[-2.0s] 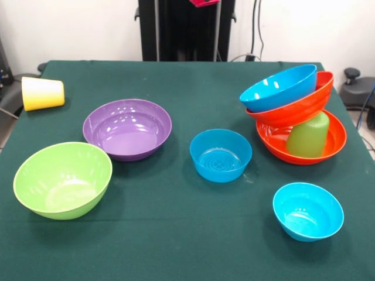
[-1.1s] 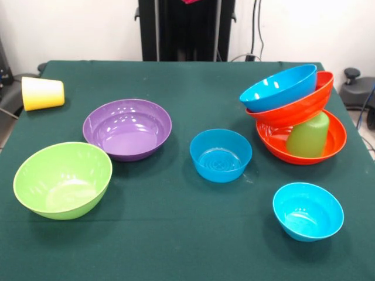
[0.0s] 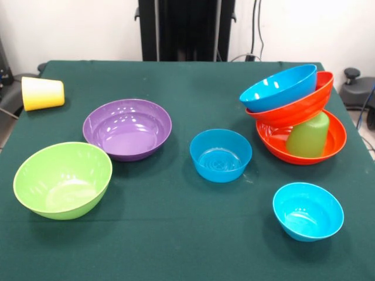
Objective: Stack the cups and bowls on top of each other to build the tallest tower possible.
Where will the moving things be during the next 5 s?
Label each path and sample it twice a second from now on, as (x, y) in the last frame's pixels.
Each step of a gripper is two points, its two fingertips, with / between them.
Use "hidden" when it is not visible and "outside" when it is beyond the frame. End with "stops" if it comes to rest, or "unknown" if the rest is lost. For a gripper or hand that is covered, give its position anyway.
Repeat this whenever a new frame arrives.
small pink bowl: hidden (196, 0) (207, 6) (214, 10) (231, 21) (237, 32) (238, 40) (251, 43) (262, 35) (267, 38) (264, 51)
gripper: outside outside (224, 12)/(224, 12) (230, 19)/(230, 19) (244, 30)/(244, 30) (251, 44)/(251, 44) (249, 52)/(249, 52) (262, 55)/(262, 55) (272, 47)/(272, 47) (279, 46)/(279, 46) (273, 65)/(273, 65)

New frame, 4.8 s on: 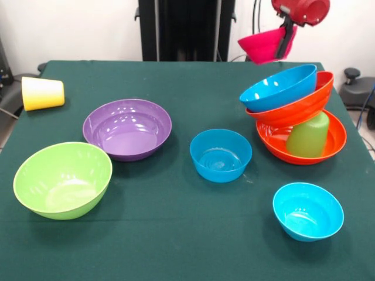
small pink bowl: (268, 45) (259, 61) (259, 69) (266, 70) (272, 67) (274, 64) (271, 66) (271, 68) (267, 79) (264, 85) (264, 83)
gripper: (277, 56)/(277, 56) (266, 74)/(266, 74) (265, 83)/(265, 83) (276, 84)/(276, 84) (280, 80)/(280, 80) (282, 76)/(282, 76) (280, 78)/(280, 78) (280, 80)/(280, 80) (276, 93)/(276, 93) (272, 98)/(272, 98) (272, 97)/(272, 97)

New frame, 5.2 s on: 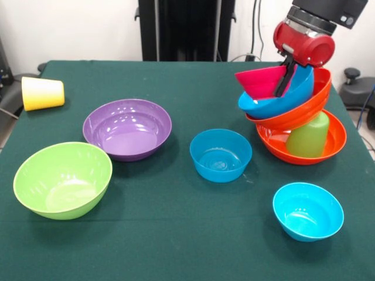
small pink bowl: (265, 81) (273, 70) (276, 64) (274, 61) (267, 64) (264, 64) (269, 64) (278, 64) (278, 64) (277, 64) (274, 65)
gripper: (275, 94)/(275, 94) (284, 80)/(284, 80) (286, 76)/(286, 76) (283, 73)/(283, 73) (275, 77)/(275, 77) (271, 77)/(271, 77) (279, 77)/(279, 77) (287, 76)/(287, 76) (287, 76)/(287, 76) (287, 77)/(287, 77) (283, 77)/(283, 77)

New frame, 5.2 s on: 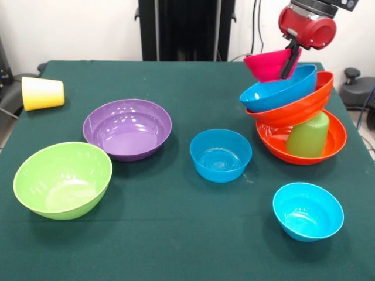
small pink bowl: (272, 65) (259, 72) (245, 81) (241, 85) (257, 83) (275, 77) (279, 76) (280, 77) (279, 80) (276, 82) (275, 81)
gripper: (280, 77)/(280, 77) (266, 83)/(266, 83) (246, 96)/(246, 96) (246, 98)/(246, 98) (270, 95)/(270, 95) (285, 88)/(285, 88) (289, 88)/(289, 88) (290, 89)/(290, 89) (290, 94)/(290, 94) (285, 94)/(285, 94) (285, 93)/(285, 93)

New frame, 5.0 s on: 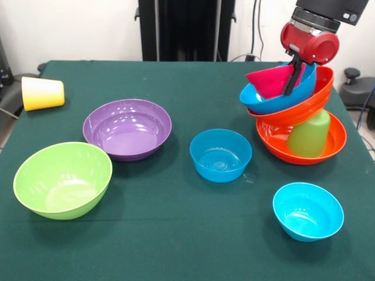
small pink bowl: (275, 81) (275, 81) (275, 81) (275, 86) (273, 86) (273, 86) (273, 84) (271, 80) (267, 77) stops
gripper: (284, 93)/(284, 93) (284, 93)/(284, 93) (285, 93)/(285, 93) (287, 95)/(282, 91) (290, 97)/(279, 89) (291, 97)/(280, 88) (292, 95)/(281, 86) (289, 86)/(279, 79) (283, 82)/(273, 75) stops

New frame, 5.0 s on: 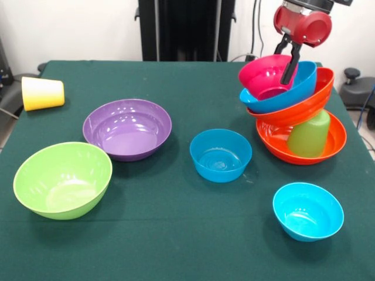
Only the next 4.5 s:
small pink bowl: (268, 78) (268, 78) (269, 77) (273, 81) (274, 85) stops
gripper: (282, 83)/(273, 75) (282, 84)/(272, 76) (281, 84)/(272, 76) (301, 65)/(292, 56) (324, 42)/(313, 33) (327, 40)/(316, 31) (327, 40)/(316, 31) (326, 40)/(315, 31) (321, 21)/(310, 13) (294, 1)/outside

